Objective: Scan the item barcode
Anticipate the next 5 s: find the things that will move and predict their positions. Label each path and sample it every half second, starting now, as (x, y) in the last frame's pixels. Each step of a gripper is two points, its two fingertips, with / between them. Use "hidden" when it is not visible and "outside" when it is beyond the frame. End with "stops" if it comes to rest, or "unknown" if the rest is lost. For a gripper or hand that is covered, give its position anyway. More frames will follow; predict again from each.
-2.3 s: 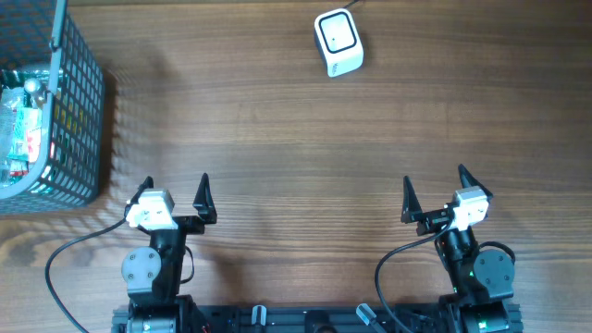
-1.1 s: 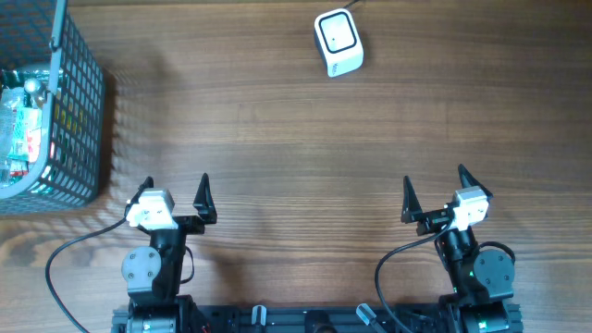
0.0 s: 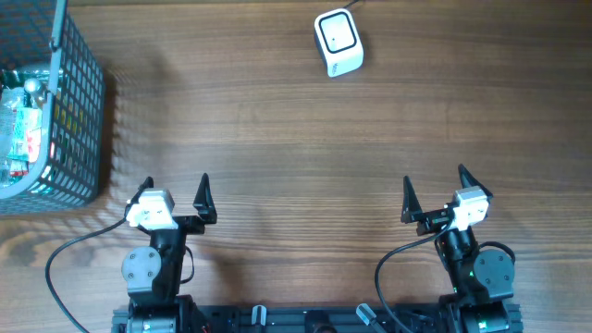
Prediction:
robot's left gripper: (157, 178)/(203, 176) (157, 178)/(203, 176) (157, 178)/(203, 176) (157, 178)/(203, 176) (157, 178)/(203, 176) (157, 178)/(203, 176) (156, 177)/(203, 175) (123, 162)/(181, 163) (75, 145)/(148, 140) (122, 117)/(181, 109) (85, 76)/(145, 61)

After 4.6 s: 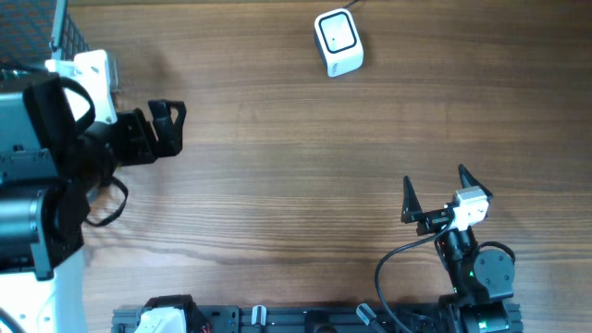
yellow bottle with silver cap: hidden (57, 105) (57, 105) (57, 105) (57, 105) (57, 105) (56, 103) (23, 64) (9, 27) (89, 44) (237, 105)
robot's left gripper: (123, 113)/(182, 105) (53, 65)/(113, 44) outside outside/(20, 74) (7, 98)/(45, 80) (36, 98)/(68, 85) (41, 92)/(56, 87) outside/(6, 43) outside (75, 15)/(92, 13) (230, 75)/(243, 74)

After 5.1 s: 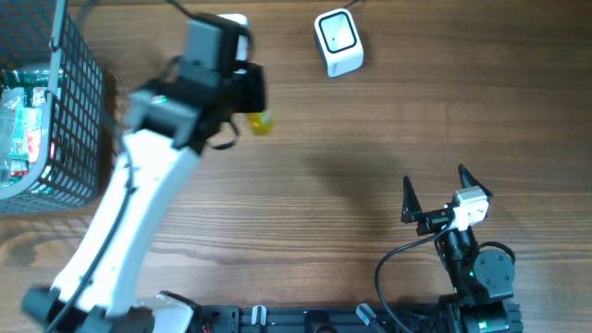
yellow bottle with silver cap: (257, 115) (326, 144) hidden hidden (328, 145) stops
robot's left gripper: (250, 81)/(262, 81) (316, 115)/(327, 116) (321, 127)/(331, 128) (312, 131)/(351, 133) (316, 89)/(366, 96) (119, 27)/(180, 9) outside outside/(17, 98) (7, 147)/(52, 120) (27, 156)/(68, 130) (45, 160)/(76, 140)

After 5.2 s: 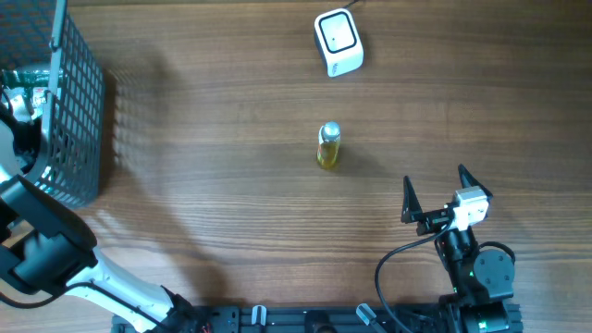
jar with green lid: hidden hidden hidden (56, 52) (169, 82) (231, 102) (247, 120) (251, 137) (267, 149) (272, 151) (274, 150)
small pink and white pack: hidden hidden hidden (15, 61) (137, 72) (222, 85) hidden hidden hidden hidden (273, 137)
robot's left gripper: (49, 157)/(71, 142) (16, 129)/(39, 116) outside (34, 68)/(67, 55) (149, 86)/(177, 81) (219, 100)/(245, 99) (236, 120)/(260, 116) (240, 138)/(262, 134) (261, 151)/(283, 150) (262, 149)/(285, 147) (252, 149)/(295, 146)

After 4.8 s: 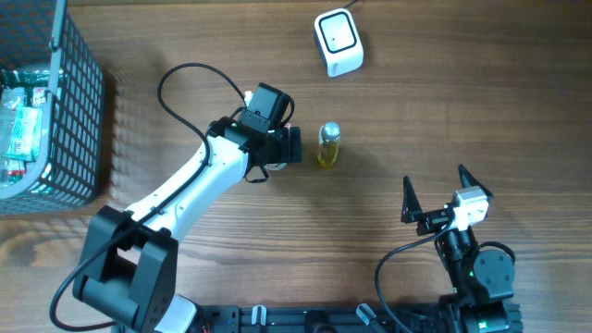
jar with green lid: (274, 150) (274, 150) (274, 150) (274, 150) (274, 150) (274, 150) (274, 150) (274, 150) (282, 152) (294, 155) (297, 155)
small pink and white pack: (273, 137) (273, 137) (273, 137) (273, 137) (273, 137) (273, 137) (273, 137) (273, 137) (281, 139) (296, 142) (299, 142)
robot's left gripper: (253, 149)/(295, 146) (246, 122)/(290, 116) (227, 96)/(276, 88) (155, 60)/(209, 42) (196, 80)/(241, 68) (226, 85)/(239, 83) (237, 115)/(237, 115) (240, 126)/(240, 126) (255, 145)/(255, 145) (278, 153)/(278, 152) (259, 139)/(268, 137)

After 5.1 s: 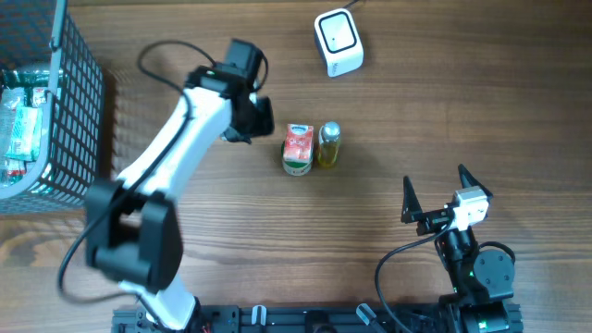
small pink and white pack: (299, 142) (299, 142) (299, 142) (299, 142) hidden (279, 130) (259, 142) (266, 163) (268, 181) (269, 193) (269, 193)
robot's left gripper: (253, 131)/(272, 127) (272, 142)/(301, 142) (277, 144)/(309, 145) (281, 145)/(313, 146) (291, 146)/(305, 147) (267, 137)/(282, 136) (249, 152)/(264, 150) (257, 172)/(278, 170) (258, 175)/(281, 172) (128, 16)/(168, 7) outside

